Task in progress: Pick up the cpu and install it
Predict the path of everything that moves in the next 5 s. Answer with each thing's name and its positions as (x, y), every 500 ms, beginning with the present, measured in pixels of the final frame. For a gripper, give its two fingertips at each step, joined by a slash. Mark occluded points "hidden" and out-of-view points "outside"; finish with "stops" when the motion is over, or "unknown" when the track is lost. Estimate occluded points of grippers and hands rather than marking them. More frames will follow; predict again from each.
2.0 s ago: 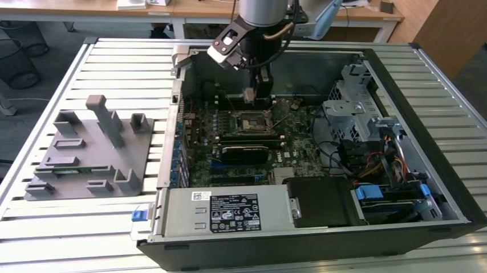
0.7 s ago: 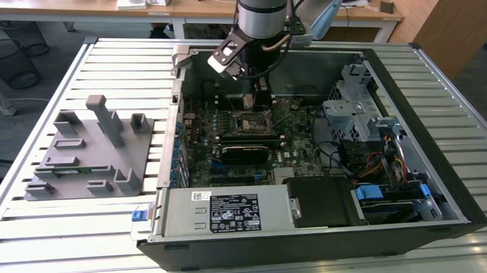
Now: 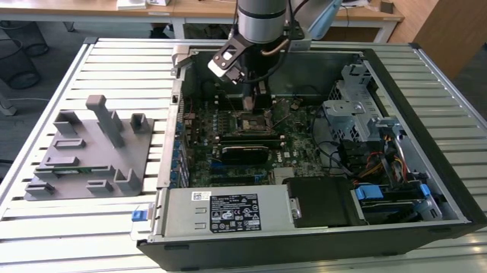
square silver CPU: (254, 103) (254, 105) (253, 107) (253, 108) (253, 110) (253, 112) (253, 113) (253, 114) stops
gripper: (256, 117)/(254, 102) (256, 119)/(253, 105) (256, 121)/(253, 107) (256, 122)/(253, 108) (255, 124)/(253, 110) (255, 126)/(253, 112) (255, 127)/(253, 113) stops

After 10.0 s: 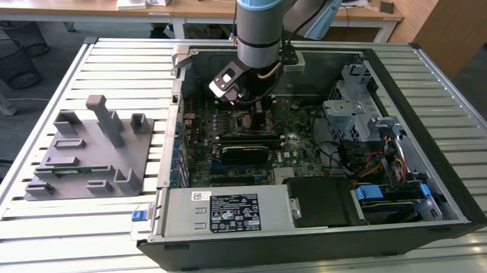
gripper: (255, 132)/(253, 116) (255, 128)/(253, 118) (254, 124)/(253, 119) (254, 121)/(254, 121) stops

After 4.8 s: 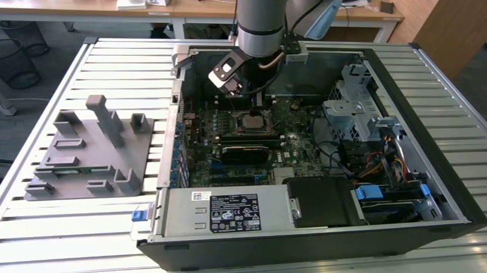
gripper: (254, 118)/(254, 118) (254, 116)/(254, 116) (255, 114)/(255, 114) (255, 113)/(255, 113) (254, 113)/(254, 113) (253, 112)/(253, 112) (253, 109)/(253, 109) stops

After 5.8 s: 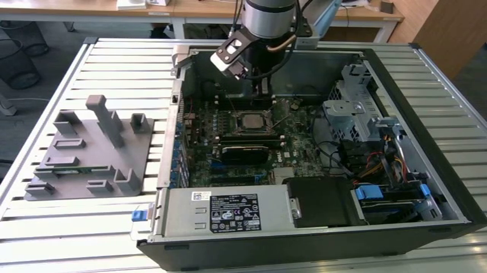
gripper: (256, 108)/(256, 108) (260, 108)/(260, 108) (263, 108)/(263, 108) (263, 107)/(263, 107) (264, 107)/(264, 106) (264, 106)/(264, 106) (267, 106)/(267, 106) (271, 106)/(271, 106) (276, 106)/(276, 106) (279, 106)/(279, 106) (282, 107)/(282, 107)

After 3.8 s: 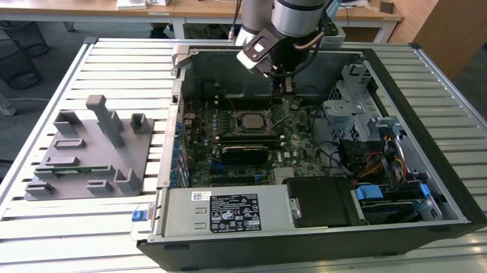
gripper: (275, 106)/(275, 106) (278, 106)/(278, 106) (280, 107)/(280, 106) (284, 107)/(284, 107) (286, 106)/(286, 106) (291, 105)/(291, 105) (293, 106)/(293, 106) (294, 107)/(294, 107) stops

